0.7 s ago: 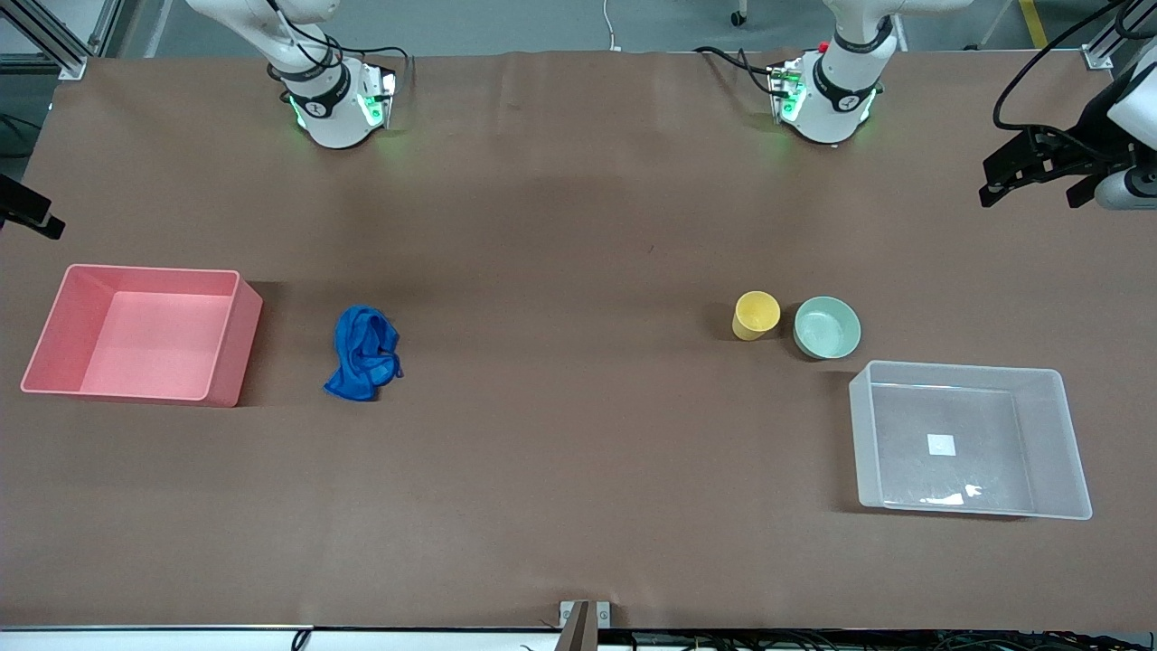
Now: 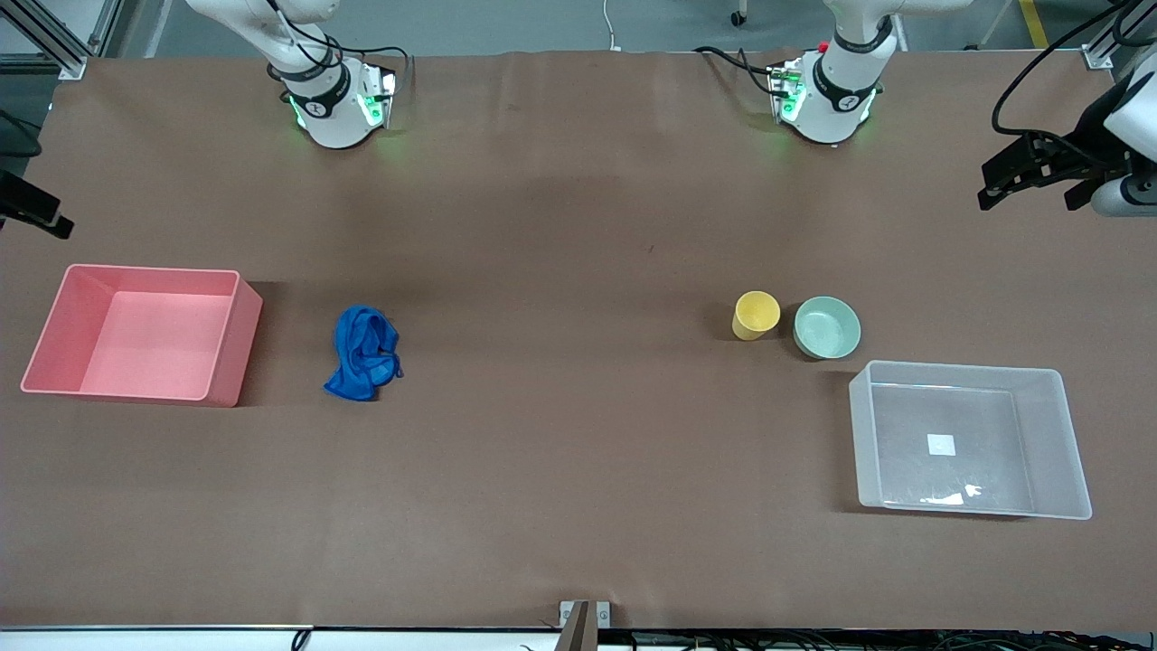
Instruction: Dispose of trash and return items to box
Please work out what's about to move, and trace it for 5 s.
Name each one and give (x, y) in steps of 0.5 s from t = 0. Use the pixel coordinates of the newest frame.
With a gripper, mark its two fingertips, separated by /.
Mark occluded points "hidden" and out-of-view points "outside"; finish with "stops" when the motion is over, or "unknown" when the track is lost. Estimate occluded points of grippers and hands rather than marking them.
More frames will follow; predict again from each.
blue crumpled cloth: (363, 353) (363, 353) (363, 353) (363, 353) (363, 353) (338, 349) (250, 327) (142, 311) (143, 316) (166, 324) (189, 332)
mint green bowl: (826, 327) (826, 327) (826, 327) (826, 327) (827, 329) (842, 327) (897, 311) (943, 410) (942, 432) (933, 435) (924, 439)
robot's left gripper: (983, 204)/(1062, 204) (936, 263)/(1003, 263) (869, 307)/(922, 306) (837, 329)/(883, 328) (836, 336)/(861, 335) (856, 334)/(858, 334) (927, 317)/(929, 317) (981, 418)/(984, 417) (966, 445)/(968, 445) (950, 443)/(955, 443) (960, 450)/(998, 451)
robot's right gripper: outside/(68, 232) (170, 300)/(236, 303) (295, 352)/(345, 352) (324, 356)/(369, 355) (343, 352)/(368, 351) (344, 350)/(352, 351) (237, 321)/(247, 323) (116, 305)/(126, 306) (142, 323)/(150, 323) (163, 327)/(181, 327) (108, 331)/(160, 334)

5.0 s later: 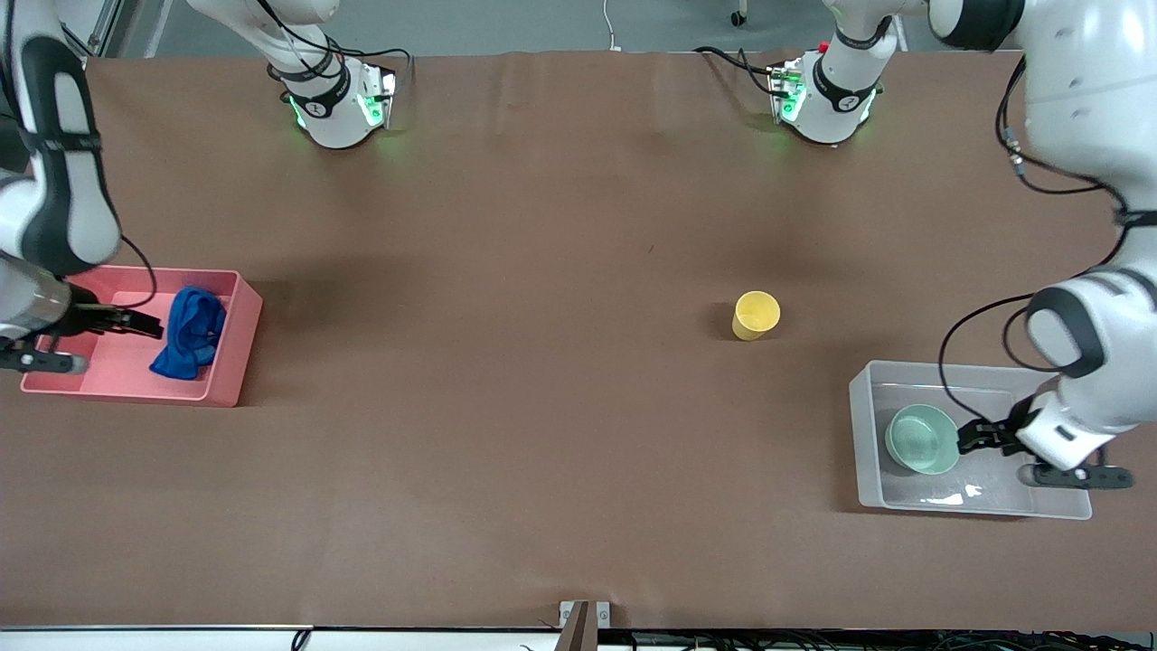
yellow cup: (756, 315) (756, 315) (756, 315) (764, 319) (774, 326) (785, 332) (874, 376) (924, 405) (929, 415) (935, 426) (939, 429)
robot's left gripper: (963, 449)/(1002, 451) (969, 370)/(1031, 380) (845, 301)/(902, 309) (767, 308)/(814, 313) (765, 319)/(784, 321) (783, 329)/(785, 329) (905, 377)/(906, 378) (956, 427)/(958, 427) (962, 427)/(965, 428) (959, 437)/(990, 440) (982, 368)/(1050, 378)
robot's right gripper: (104, 330)/(157, 334) (42, 282)/(106, 293) outside/(51, 227) stops

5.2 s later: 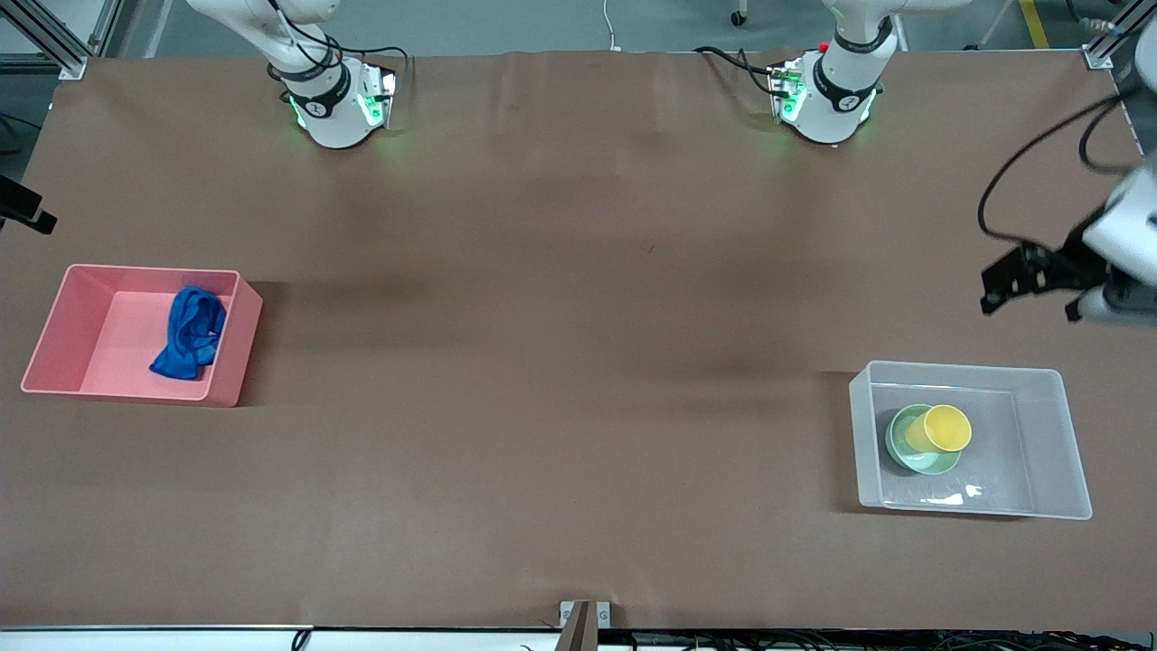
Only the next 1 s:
robot's left gripper: (986, 309)/(1063, 316) (1008, 208)/(1092, 210) (999, 216)/(1081, 219)

